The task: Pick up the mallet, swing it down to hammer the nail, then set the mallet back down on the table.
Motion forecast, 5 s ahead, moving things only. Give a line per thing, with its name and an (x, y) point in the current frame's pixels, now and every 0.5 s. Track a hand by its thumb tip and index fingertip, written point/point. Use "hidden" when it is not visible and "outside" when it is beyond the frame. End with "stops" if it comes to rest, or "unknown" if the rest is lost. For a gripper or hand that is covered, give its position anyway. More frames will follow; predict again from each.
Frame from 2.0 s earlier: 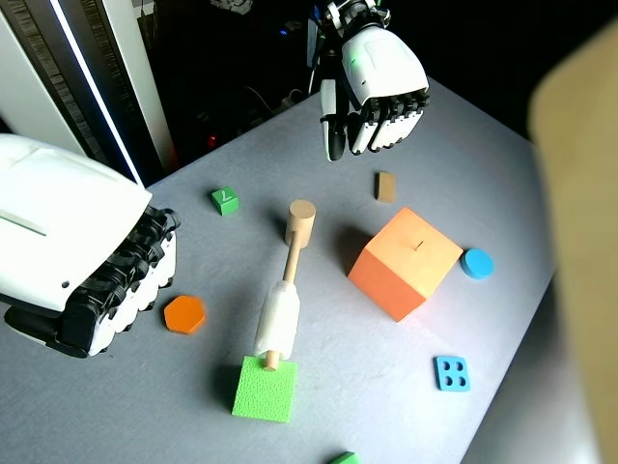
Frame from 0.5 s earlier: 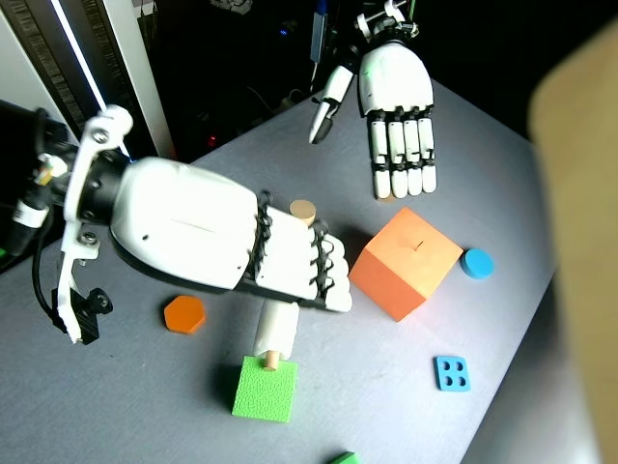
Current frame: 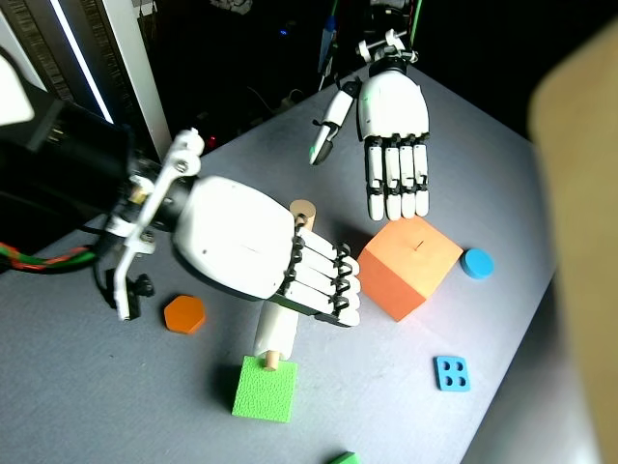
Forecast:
wooden mallet with white grip: (285, 291) (285, 291) (285, 291) (285, 291) (285, 290) (285, 290) (282, 289) (274, 288) (270, 276) (237, 289) (261, 292)
left robot hand: (285, 237)/(352, 266) (299, 251)/(355, 284) (295, 263)/(349, 295) (294, 268)/(346, 298) (293, 273)/(343, 300) (293, 277)/(342, 303) (290, 281)/(327, 302) (286, 284)/(305, 292) (281, 272)/(293, 275) (251, 276)/(263, 280) (275, 271)/(292, 282)
right robot hand: (314, 161)/(377, 218) (329, 167)/(396, 221) (328, 172)/(393, 226) (327, 174)/(392, 227) (327, 177)/(391, 229) stops

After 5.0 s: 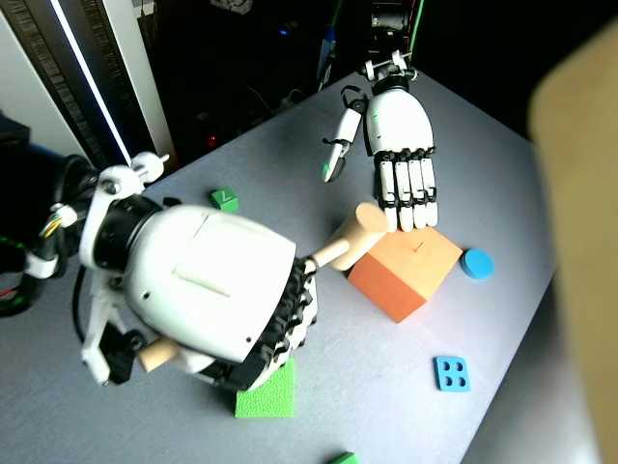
wooden mallet with white grip: (261, 292) (326, 278) (368, 259) (391, 255) (367, 261) (318, 269) (269, 276) (278, 263) (295, 257) (306, 259) (307, 268)
thin small nail: (419, 246) hidden hidden hidden hidden hidden (412, 257) stops
left robot hand: (275, 271)/(292, 282) (338, 256)/(355, 266) (376, 240)/(395, 247) (399, 236)/(418, 242) (375, 242)/(394, 248) (329, 248)/(346, 255) (282, 255)/(297, 262) (289, 246)/(303, 252) (304, 243)/(317, 249) (315, 246)/(328, 254) (313, 245)/(337, 256)
right robot hand: (326, 180)/(391, 230) (327, 180)/(391, 230) (327, 180)/(391, 230) (328, 180)/(391, 230) (328, 181)/(391, 231) (329, 182)/(392, 233) (329, 183)/(392, 235) (340, 176)/(408, 228) (342, 162)/(411, 217) (335, 145)/(404, 202) (334, 144)/(402, 202)

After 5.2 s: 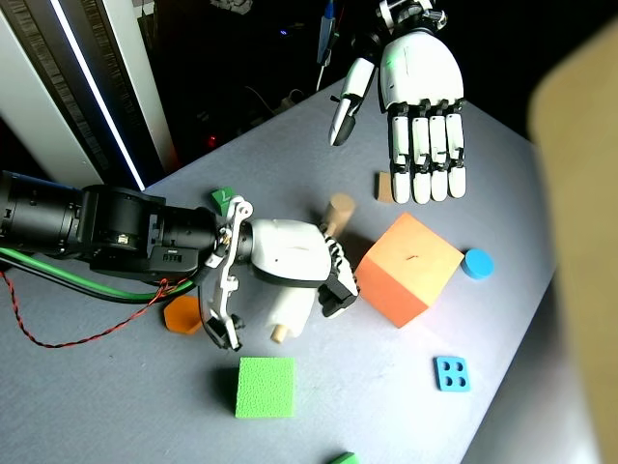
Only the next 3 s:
wooden mallet with white grip: (307, 272) (301, 276) (295, 280) (289, 284) stops
left robot hand: (313, 245)/(340, 256) (309, 242)/(345, 254) (305, 239)/(350, 251) (301, 237)/(355, 248) (250, 245)/(305, 264) (198, 253)/(255, 279) (182, 260)/(202, 270)
right robot hand: (334, 144)/(402, 202) (333, 144)/(400, 202) (332, 145)/(399, 203) (331, 145)/(398, 203) (332, 146)/(393, 189) (332, 147)/(387, 176) (346, 159)/(374, 161)

